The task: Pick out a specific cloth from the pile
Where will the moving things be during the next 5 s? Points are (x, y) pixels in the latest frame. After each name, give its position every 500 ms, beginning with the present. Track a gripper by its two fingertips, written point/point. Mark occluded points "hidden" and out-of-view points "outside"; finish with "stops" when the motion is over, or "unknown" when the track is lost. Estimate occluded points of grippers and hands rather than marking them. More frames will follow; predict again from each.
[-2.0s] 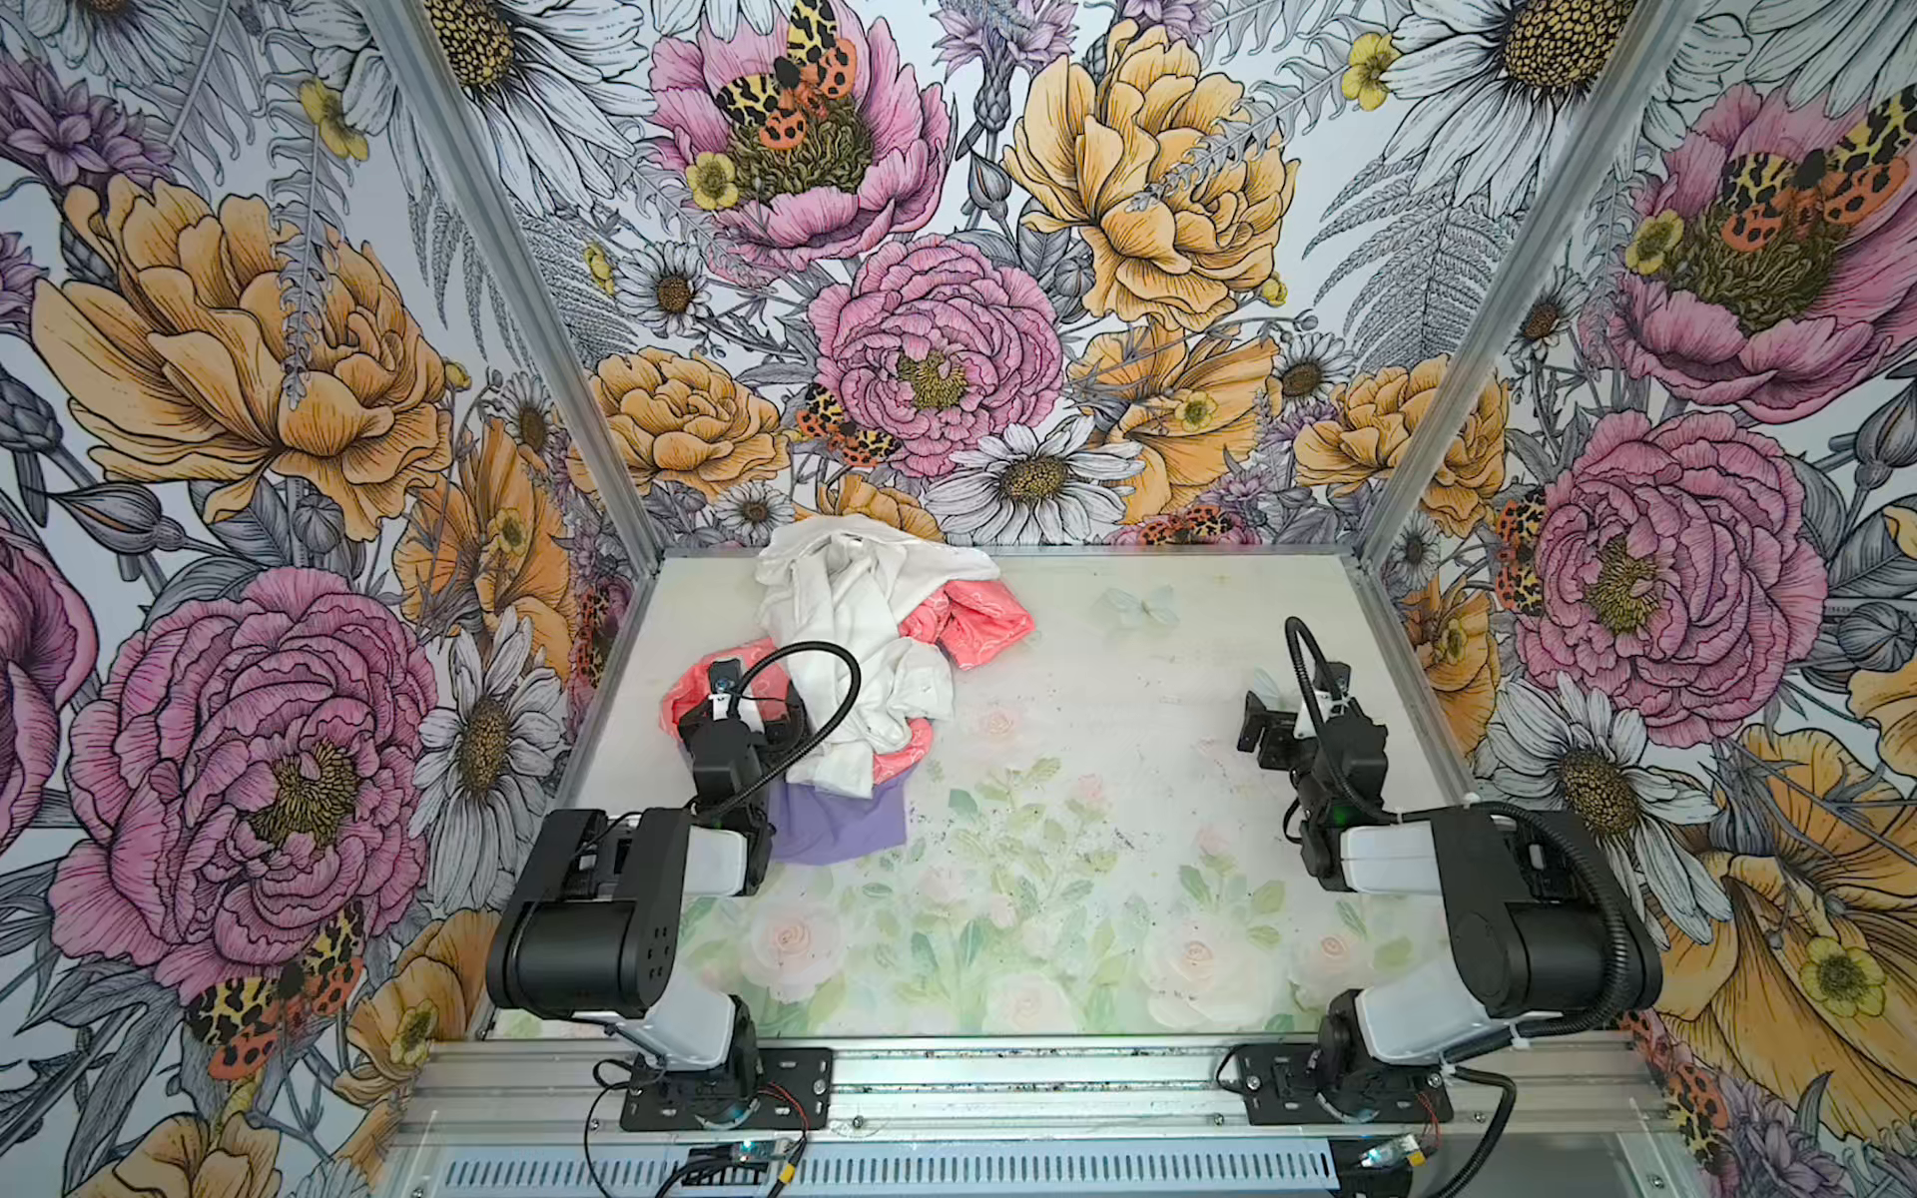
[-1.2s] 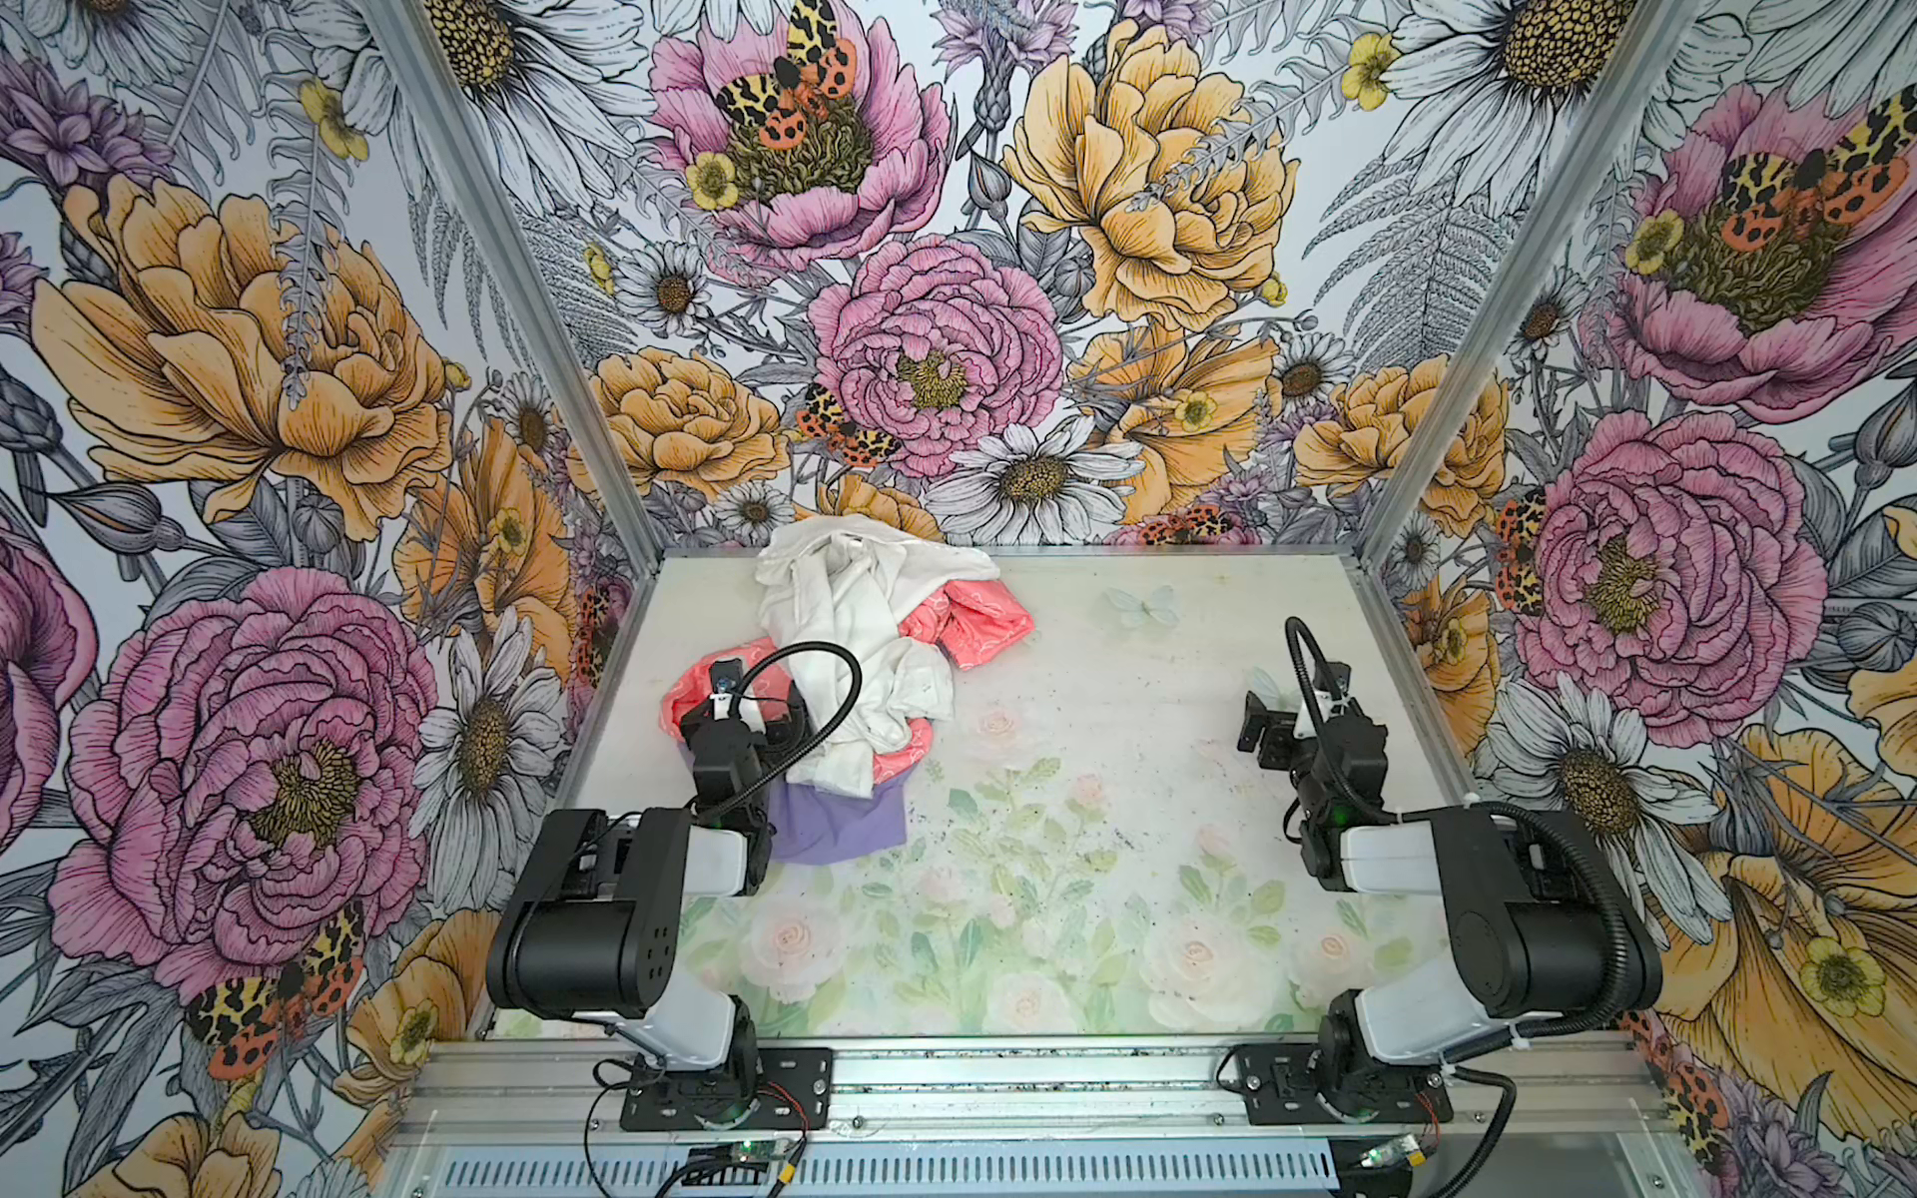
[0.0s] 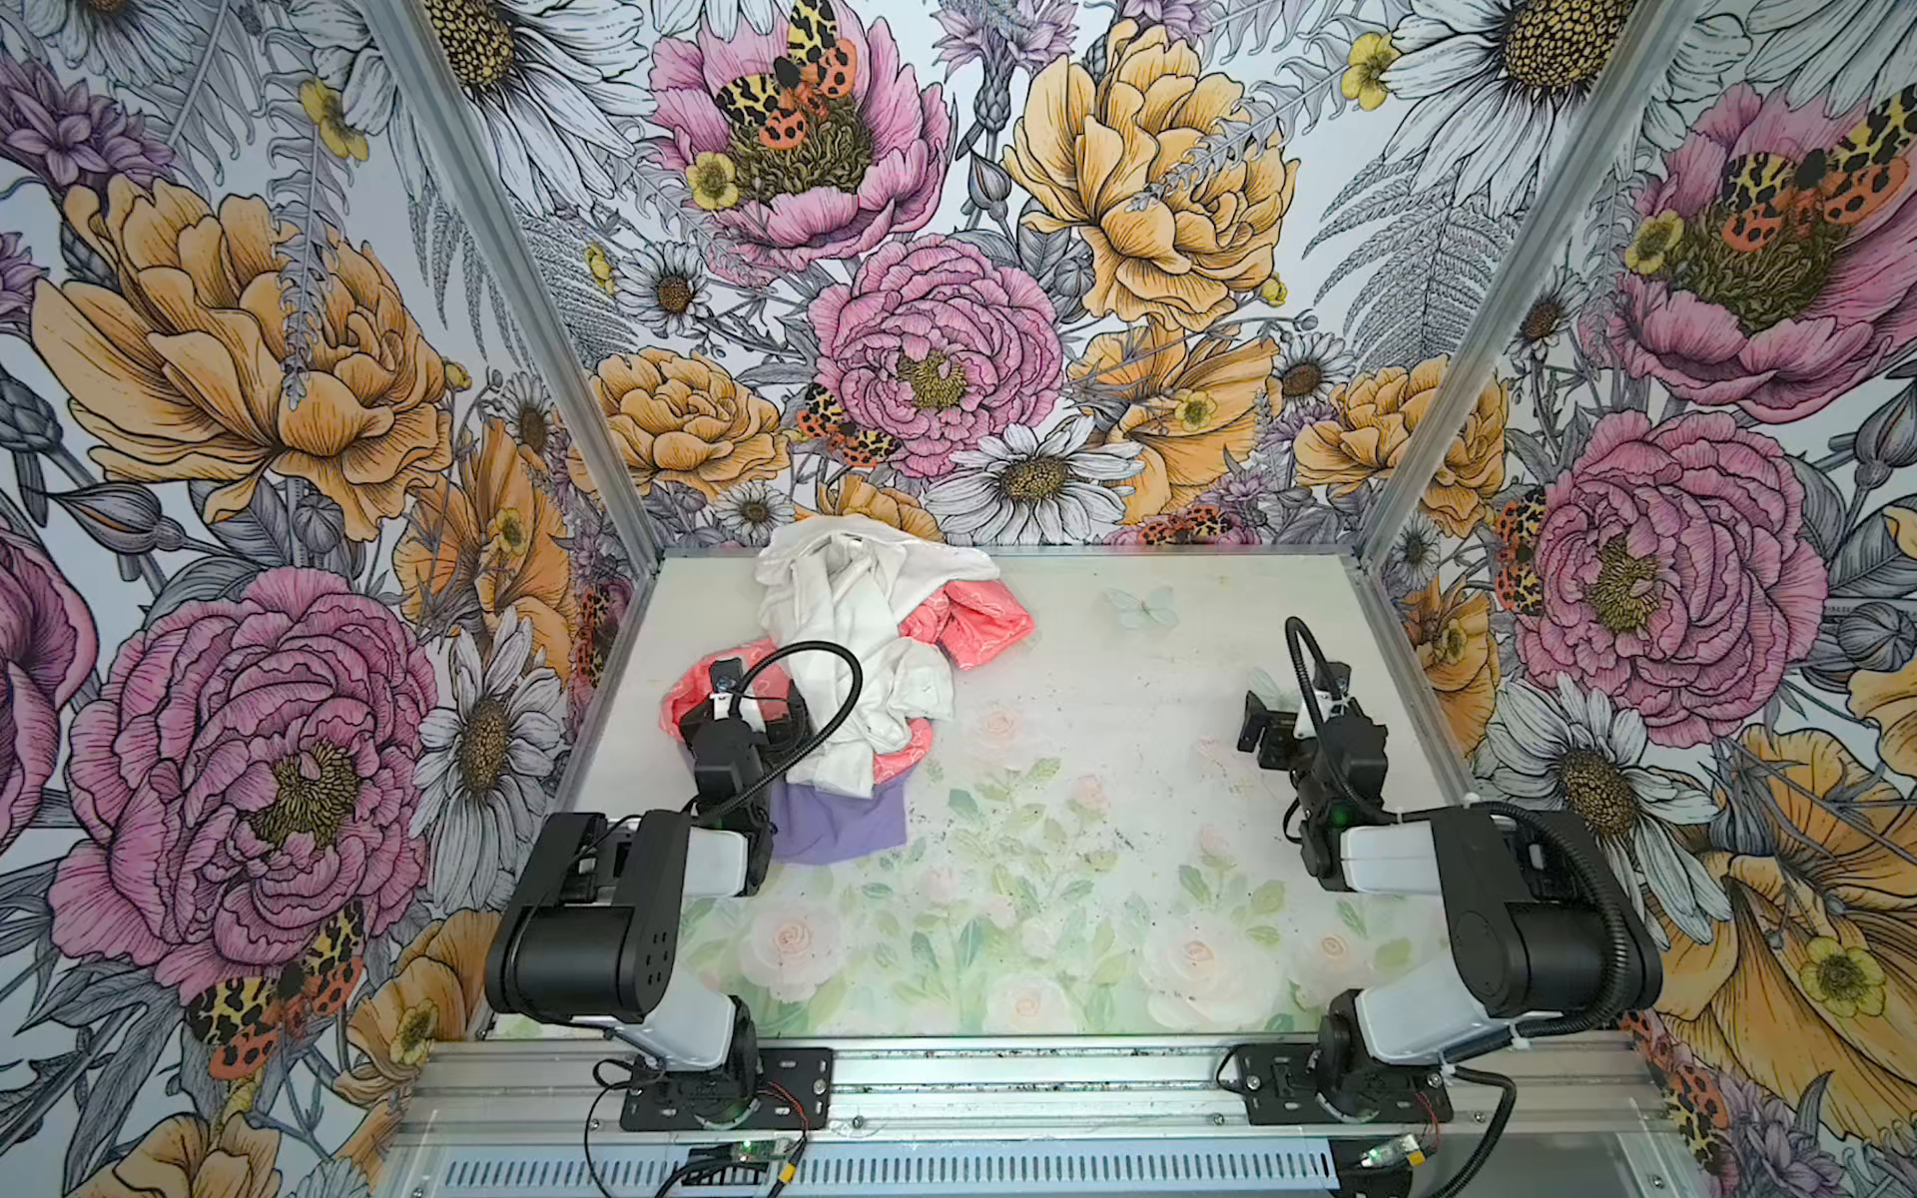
purple cloth: (815, 773) (815, 773) (815, 773) (815, 773) (815, 773) (815, 773) (813, 771) (806, 761) (791, 737) (776, 713) (758, 690)
left gripper: (698, 695)/(791, 686) (701, 671)/(803, 641) (716, 728)/(809, 722) (722, 767)/(806, 782) (713, 776)/(785, 797) (740, 783)/(777, 794) (752, 781)/(770, 786) (746, 749)/(758, 752) (743, 698)/(755, 704) (734, 668)/(746, 674) (721, 638)/(733, 644)
right gripper: (1249, 692)/(1333, 692) (1240, 638)/(1330, 644) (1174, 650)/(1261, 653) (1147, 665)/(1225, 680) (1138, 671)/(1207, 692) (1136, 673)/(1202, 694) stops

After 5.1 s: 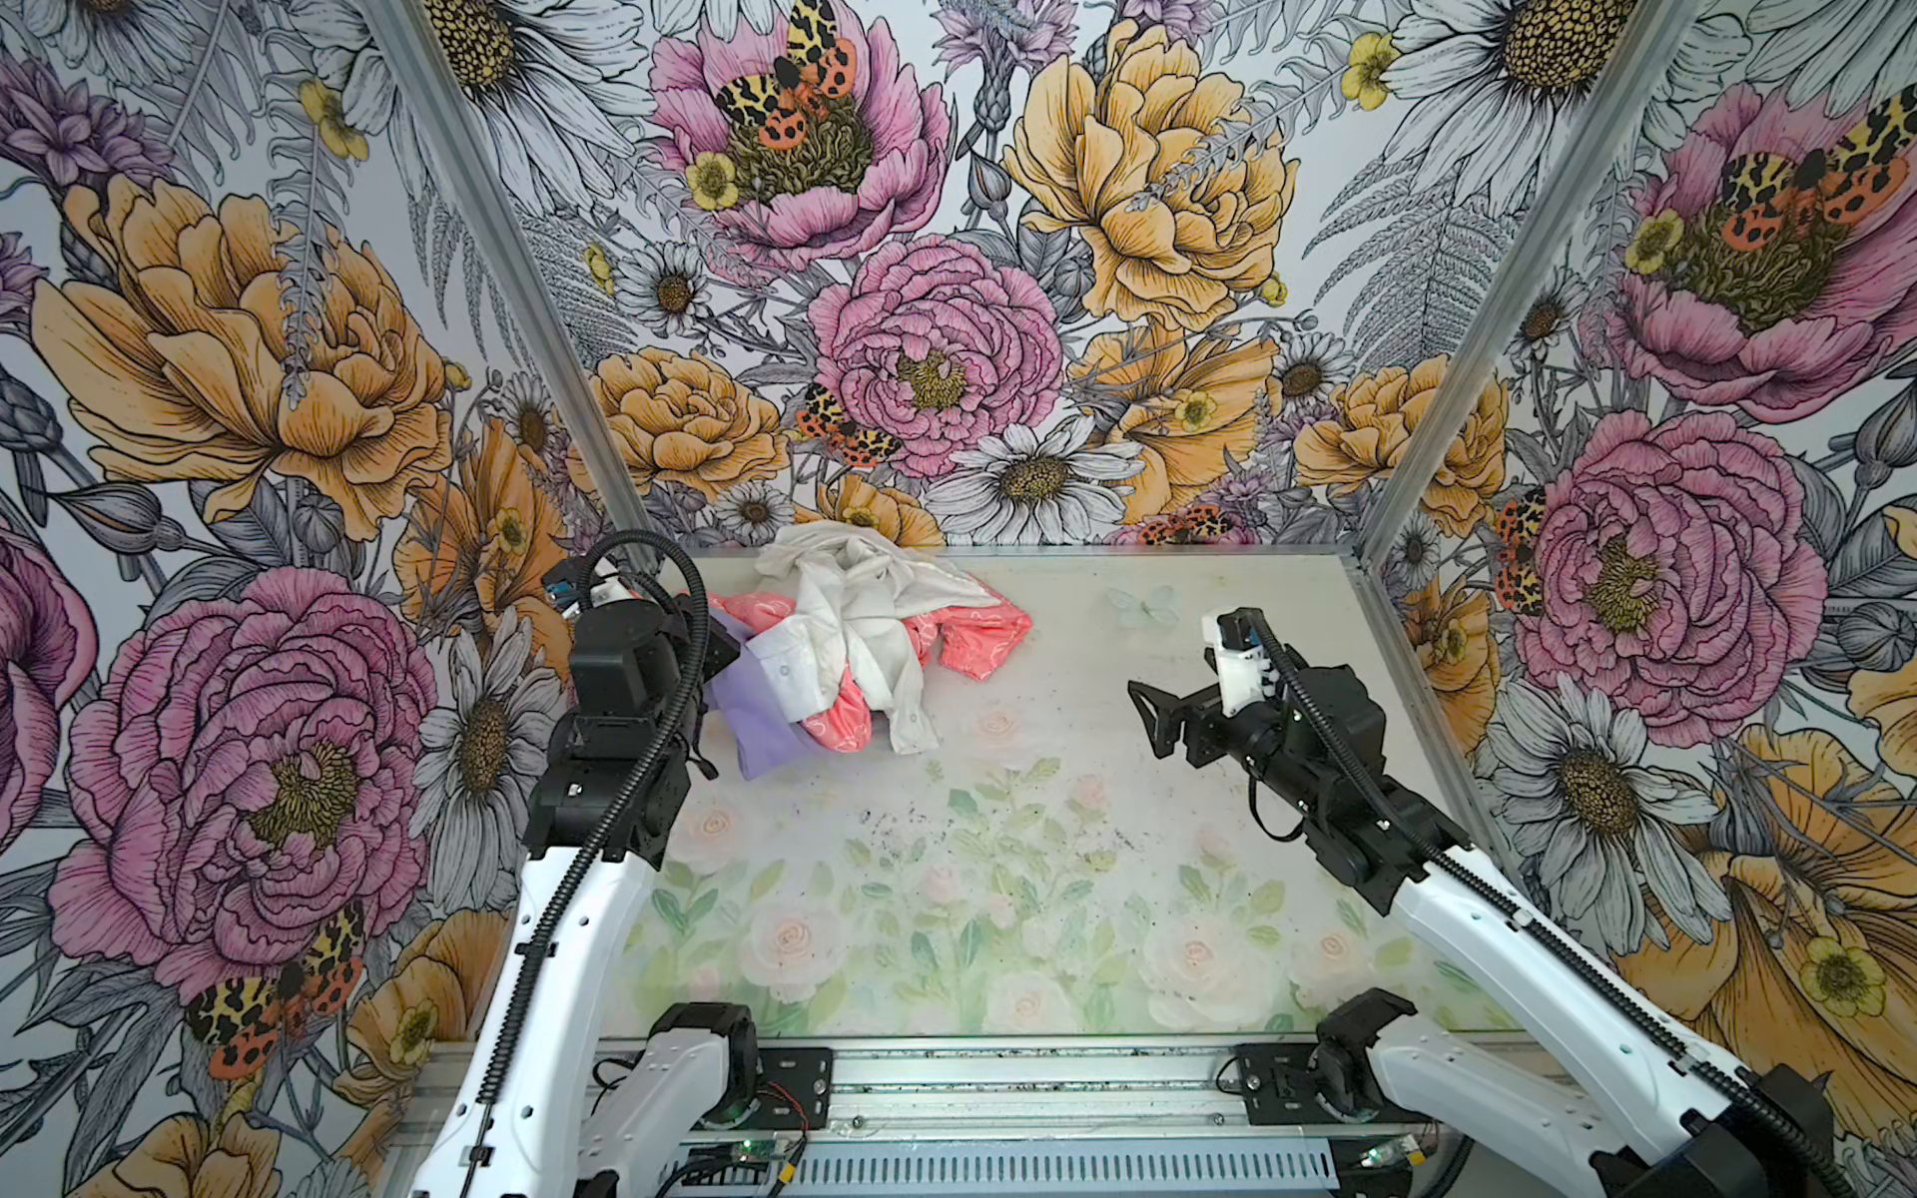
purple cloth: (755, 686) (722, 666) (695, 701) (752, 619) (877, 582) (1057, 605) (1122, 692) (1104, 706) (1095, 704) stops
white cloth: (860, 614) (856, 624) (851, 674) stops
coral pink cloth: (848, 647) (838, 662) (806, 740) (802, 749) (797, 752) stops
left gripper: (719, 632)/(731, 638) (690, 579)/(702, 584) (638, 491)/(650, 491) (726, 392)/(738, 392) (913, 302)/(925, 303) (1120, 340)/(1132, 343) (1139, 564)/(1147, 571) (1061, 688)/(1067, 696) (1027, 695)/(1036, 701) stops
right gripper: (1126, 683)/(1195, 701) (1126, 683)/(1195, 701) (1123, 683)/(1192, 701) (1126, 675)/(1195, 694) (1148, 664)/(1217, 689) (1190, 648)/(1258, 682) (1193, 658)/(1258, 691) (1137, 684)/(1200, 704) (1092, 720)/(1151, 736) (1065, 736)/(1121, 749) (1067, 715)/(1118, 733)

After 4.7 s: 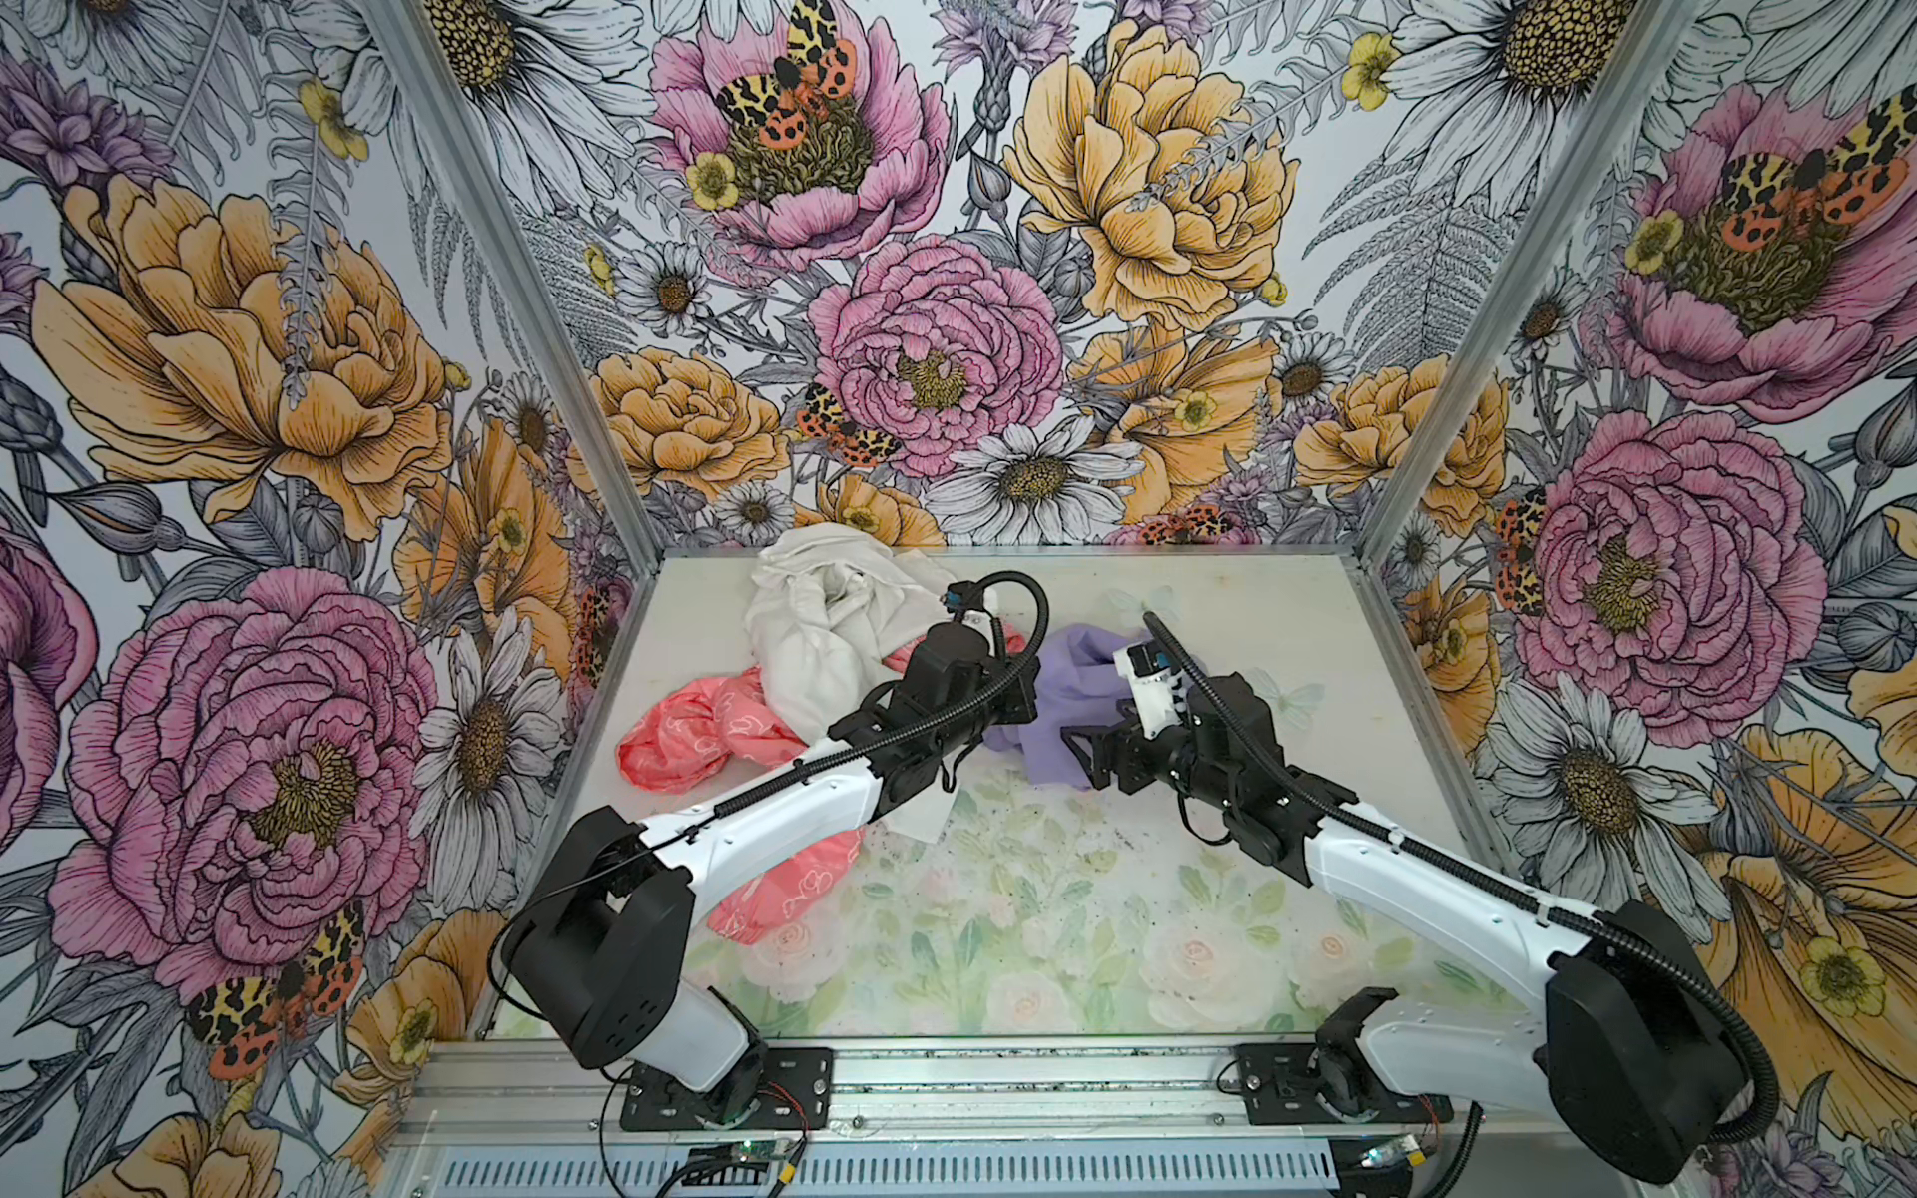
purple cloth: (1087, 704) (1087, 704) (1087, 704) (1089, 706) (1096, 705) (1165, 634) (1224, 566) (1247, 547) (1221, 642) (1226, 704) (1228, 710)
left gripper: (1024, 698)/(1033, 704) (1024, 698)/(1033, 704) (1024, 698)/(1033, 704) (1027, 691)/(1033, 706) (1045, 657)/(1033, 703) (1054, 643)/(1031, 707) (1053, 644)/(1029, 711) (1051, 645)/(1027, 713) (1048, 647)/(1024, 716) (1042, 643)/(1019, 713) (939, 652)/(961, 699)
right gripper: (1060, 728)/(1114, 746) (1072, 704)/(1120, 722) (1060, 671)/(1102, 704) (1069, 673)/(1091, 690) (1104, 640)/(1115, 650) (1248, 475)/(1253, 488) (1293, 384)/(1297, 397) (1268, 397)/(1273, 409) (1270, 560)/(1273, 574) (1293, 641)/(1304, 660) (1258, 627)/(1302, 639)

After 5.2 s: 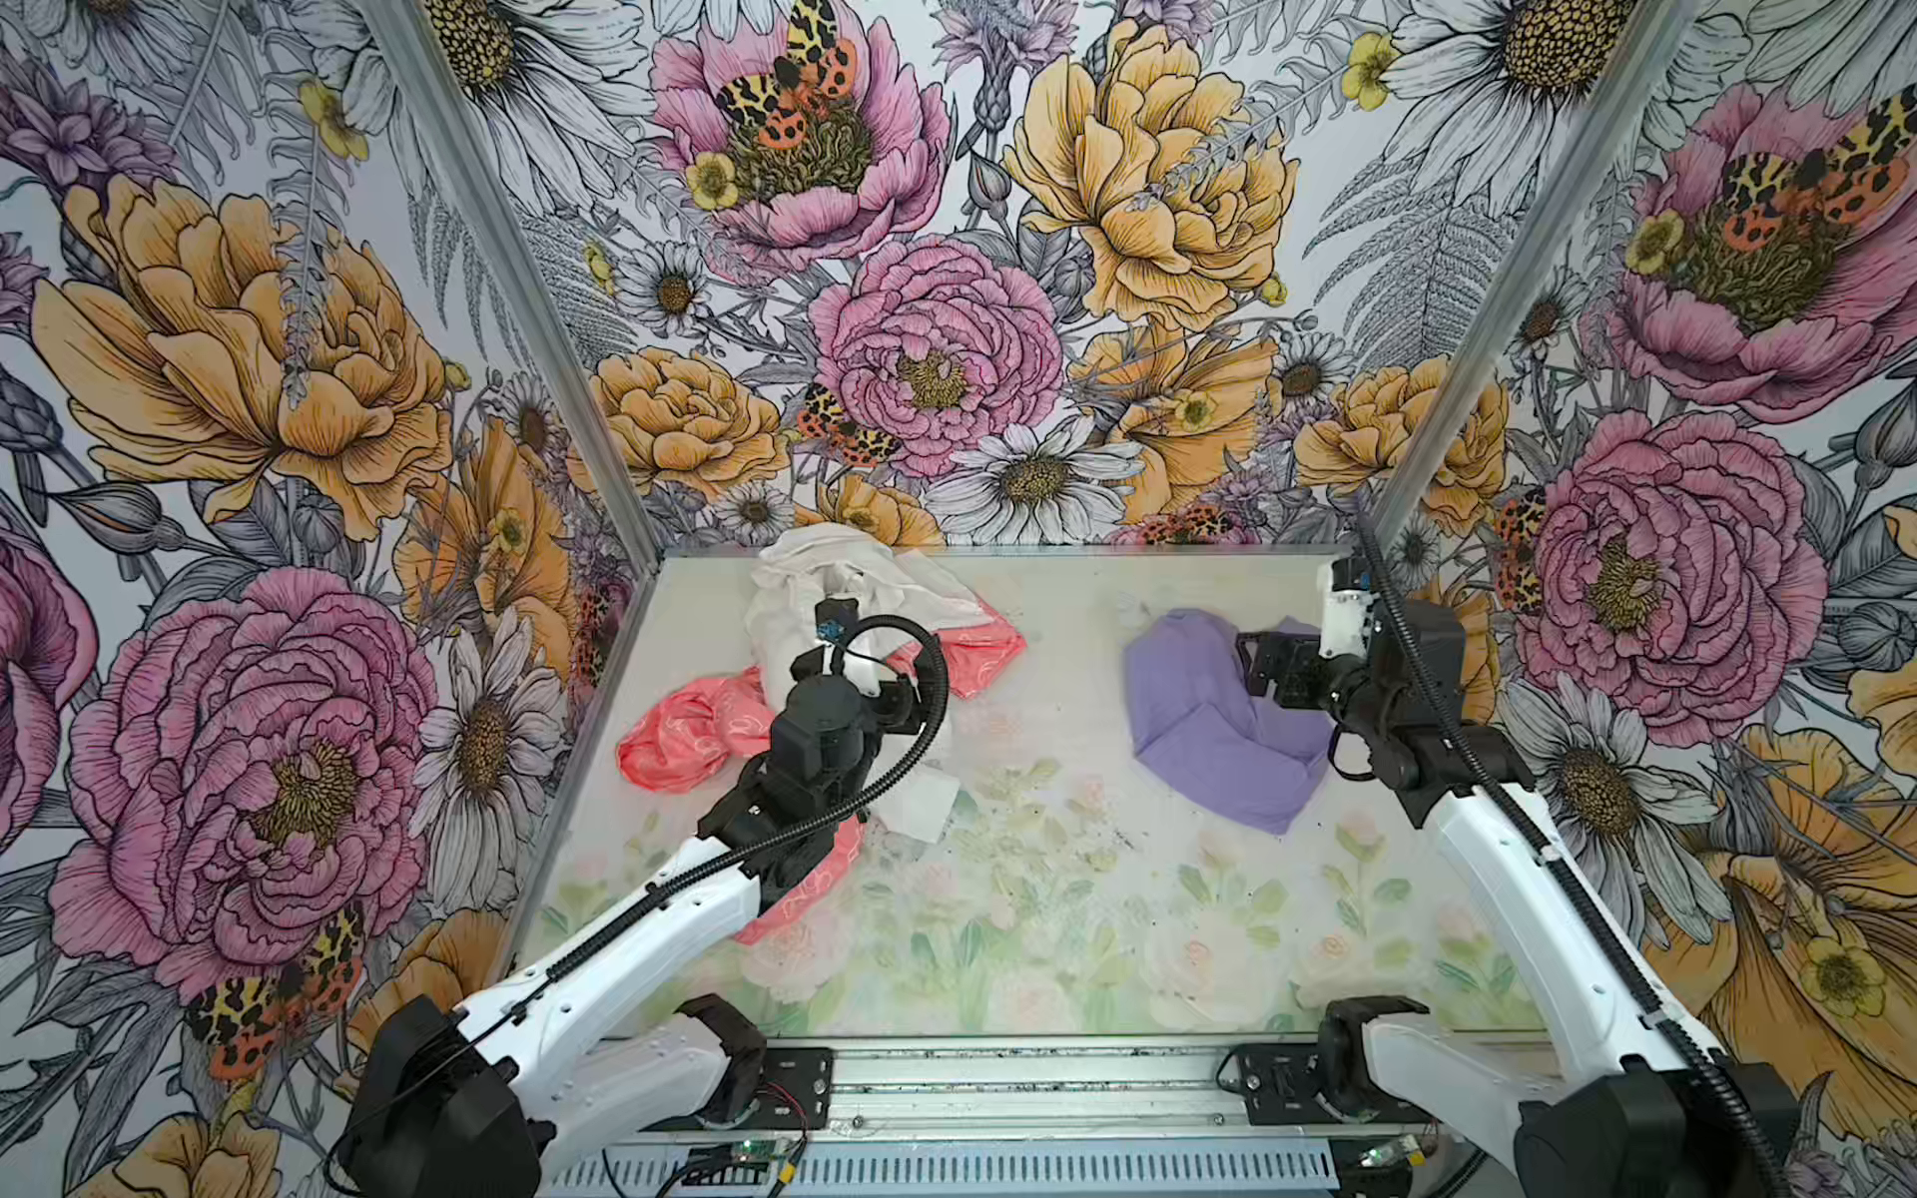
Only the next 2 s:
left gripper: (875, 662)/(926, 692) (713, 722)/(815, 695) (676, 724)/(777, 704) (689, 718)/(784, 700) (692, 692)/(782, 677)
right gripper: (1237, 635)/(1294, 641) (1231, 677)/(1312, 683) stops

